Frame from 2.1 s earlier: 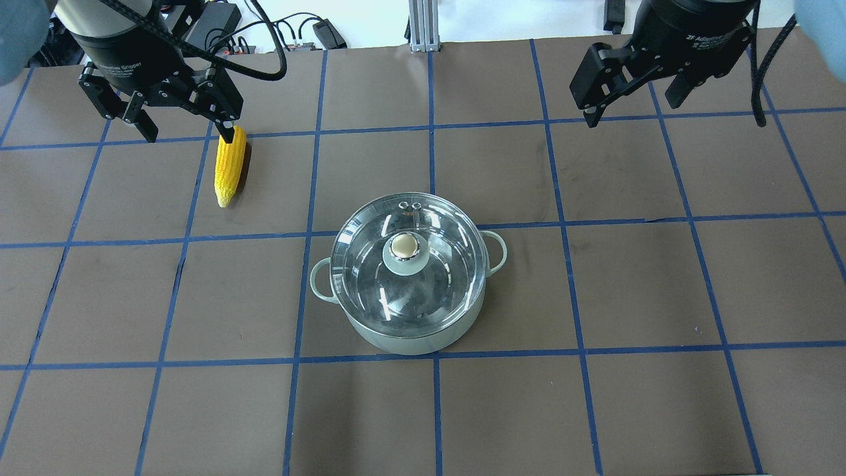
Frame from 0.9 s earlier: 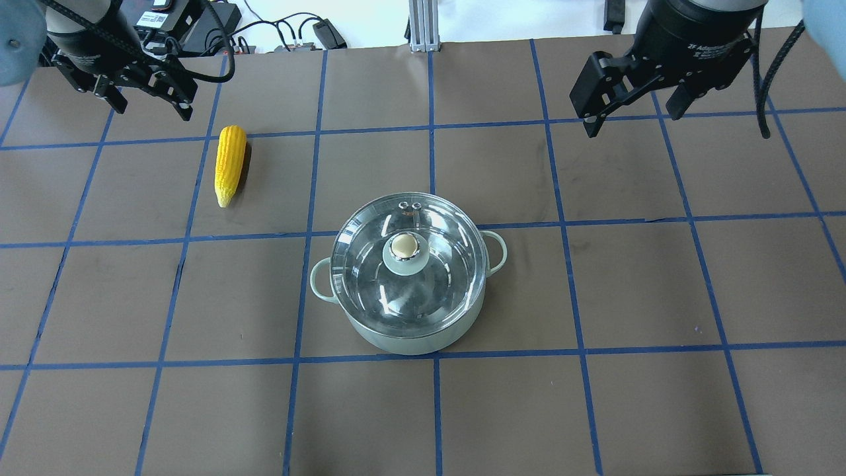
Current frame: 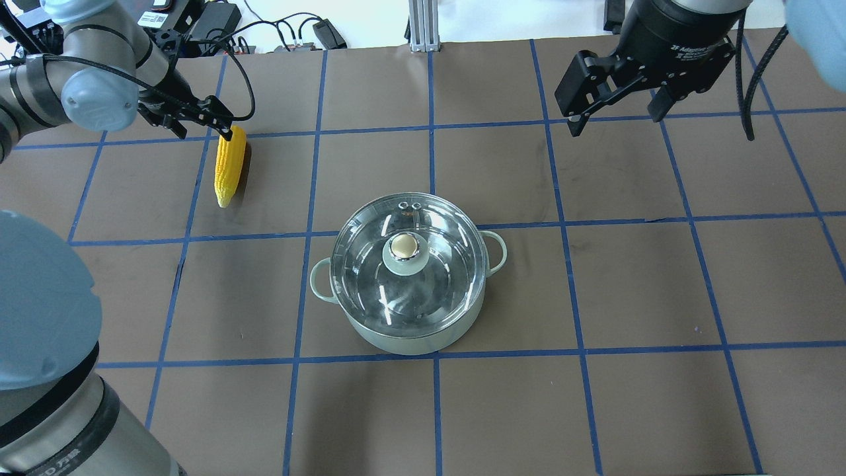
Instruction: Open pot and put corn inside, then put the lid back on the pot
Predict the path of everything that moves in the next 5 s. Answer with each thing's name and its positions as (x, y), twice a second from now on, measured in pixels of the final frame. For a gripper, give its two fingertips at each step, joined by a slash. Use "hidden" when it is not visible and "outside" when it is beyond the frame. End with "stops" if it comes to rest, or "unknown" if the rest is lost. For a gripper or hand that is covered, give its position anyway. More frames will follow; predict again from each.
yellow corn cob: (230, 165) (230, 165) (230, 165) (229, 165) (205, 153) (187, 133) (202, 125) (221, 120) (236, 116) (262, 123) (337, 168)
glass pot lid with knob: (408, 264) (408, 264) (408, 264) (408, 264) (408, 264) (408, 264) (408, 264) (408, 264) (424, 250) (471, 225) (602, 185)
robot's left gripper: (190, 137)/(231, 138) (205, 155)/(244, 155) (215, 170)/(251, 168) (223, 171)/(241, 169) (197, 158)/(217, 156) (184, 143)/(200, 141) (201, 136)/(218, 133) (219, 133)/(236, 130) (237, 122)/(255, 119) (251, 125)/(270, 123) (331, 160)/(350, 158)
robot's right gripper: (575, 130)/(651, 117) (539, 124)/(611, 117) (424, 159)/(488, 158) (381, 212)/(440, 213) (375, 237)/(432, 240) (379, 248)/(436, 251) (384, 255)/(435, 256) (391, 256)/(427, 257) (391, 251)/(422, 252) (432, 218)/(466, 219) (566, 174)/(601, 170)

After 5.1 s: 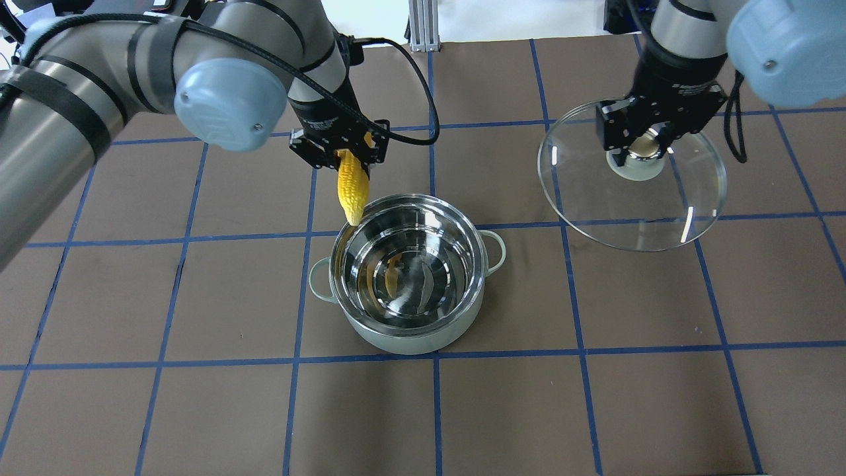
yellow corn cob: (354, 178) (380, 215) (407, 252) (423, 277) (417, 276) (413, 274) stops
glass pot lid with knob: (632, 176) (657, 173) (681, 171) (697, 169) (693, 168) (662, 173) (614, 180) (553, 199) (486, 223) (419, 248) (403, 254)
robot's left gripper: (348, 176)/(367, 175) (411, 243)/(430, 241) (418, 272)/(437, 270) (420, 272)/(438, 270) (406, 267)/(448, 265) (371, 240)/(428, 233) (272, 159)/(332, 156) (193, 122)/(258, 125) (175, 119)/(242, 122) stops
robot's right gripper: (598, 167)/(634, 161) (687, 156)/(723, 148) (692, 157)/(727, 149) (693, 156)/(728, 148) (688, 155)/(723, 148) (684, 154)/(719, 147) (640, 157)/(676, 152) (523, 189)/(560, 188) (420, 221)/(455, 221) (389, 238)/(422, 237) (383, 237)/(415, 236)

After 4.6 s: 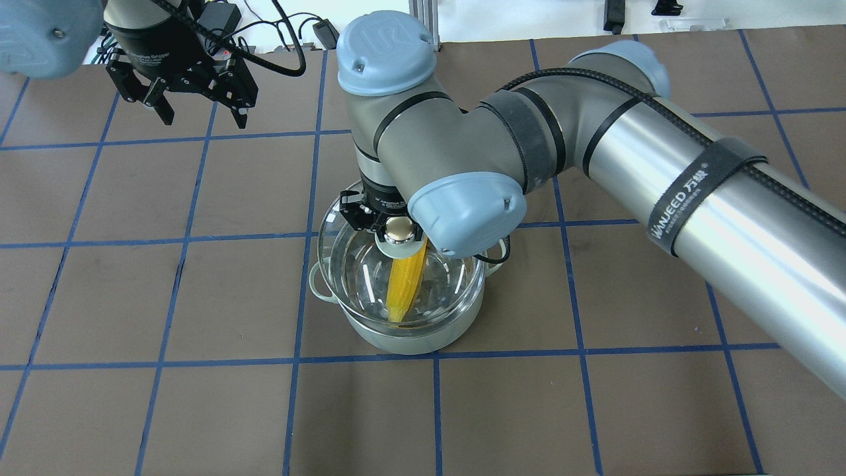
robot's right gripper: (386, 238)/(418, 238) (383, 238)/(415, 237) (387, 240)/(418, 238) (390, 243)/(421, 240) (391, 245)/(422, 243) (392, 247)/(423, 245) (392, 249)/(423, 247) (394, 253)/(425, 251) stops

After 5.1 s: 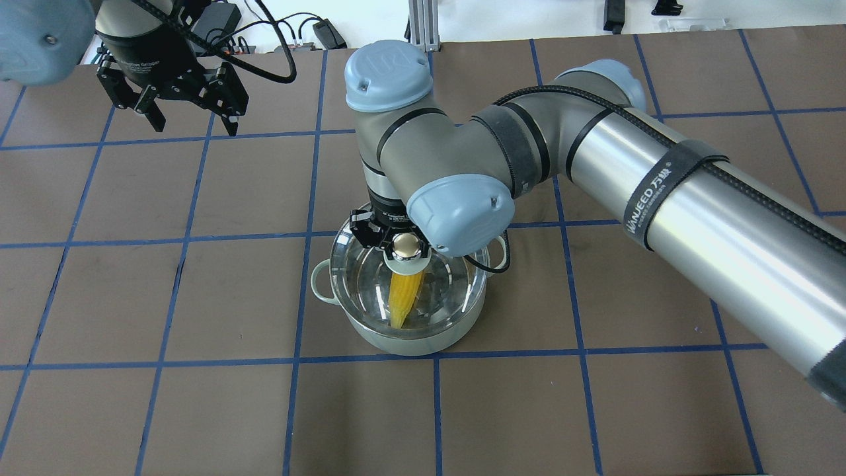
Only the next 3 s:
robot's left gripper: (165, 128)/(231, 131) (165, 128)/(231, 131) (166, 128)/(232, 131) (170, 123)/(237, 125) (181, 128)/(249, 127) (183, 138)/(251, 137) (184, 140)/(251, 140)
robot's right gripper: (393, 256)/(425, 255) (392, 252)/(429, 250) (412, 192)/(473, 188) (535, 116)/(607, 107) (613, 101)/(688, 87) (613, 99)/(690, 87) (595, 101)/(675, 91)

